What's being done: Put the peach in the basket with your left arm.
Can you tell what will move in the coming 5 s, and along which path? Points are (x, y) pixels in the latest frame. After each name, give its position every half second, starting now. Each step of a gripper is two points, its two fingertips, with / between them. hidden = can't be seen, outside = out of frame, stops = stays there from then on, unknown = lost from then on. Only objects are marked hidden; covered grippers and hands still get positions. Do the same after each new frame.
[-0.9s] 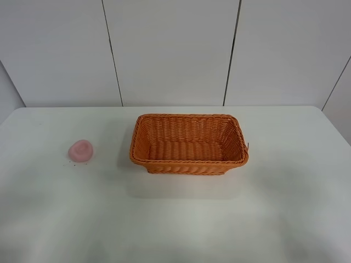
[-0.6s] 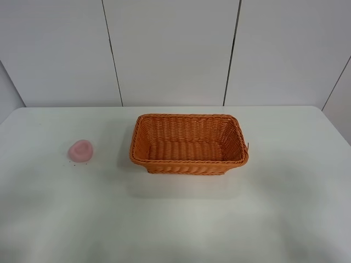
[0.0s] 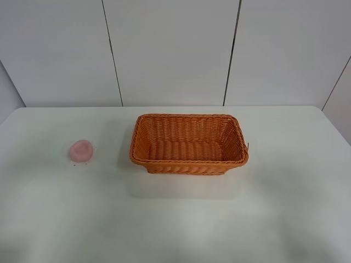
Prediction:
pink peach: (81, 151) (81, 151) (81, 151) (77, 152) (75, 146) (61, 110) (122, 111) (151, 128) (181, 145) (192, 151) (195, 153)
black robot gripper: outside (12, 131)/(44, 133) (61, 132)/(84, 131) (65, 150)/(91, 153) (66, 141)/(80, 145) (53, 104)/(68, 109) (113, 104)/(127, 111) (139, 120)/(157, 128) (164, 136)/(187, 144) (150, 119)/(175, 125) (111, 99)/(137, 101)

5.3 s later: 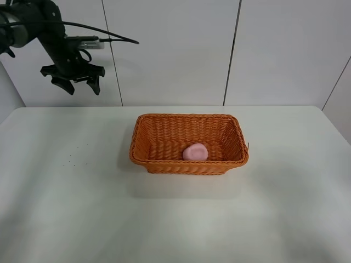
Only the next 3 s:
black robot gripper: (72, 95)/(98, 95) (52, 102)/(80, 101) (39, 113)/(70, 112) outside outside outside outside

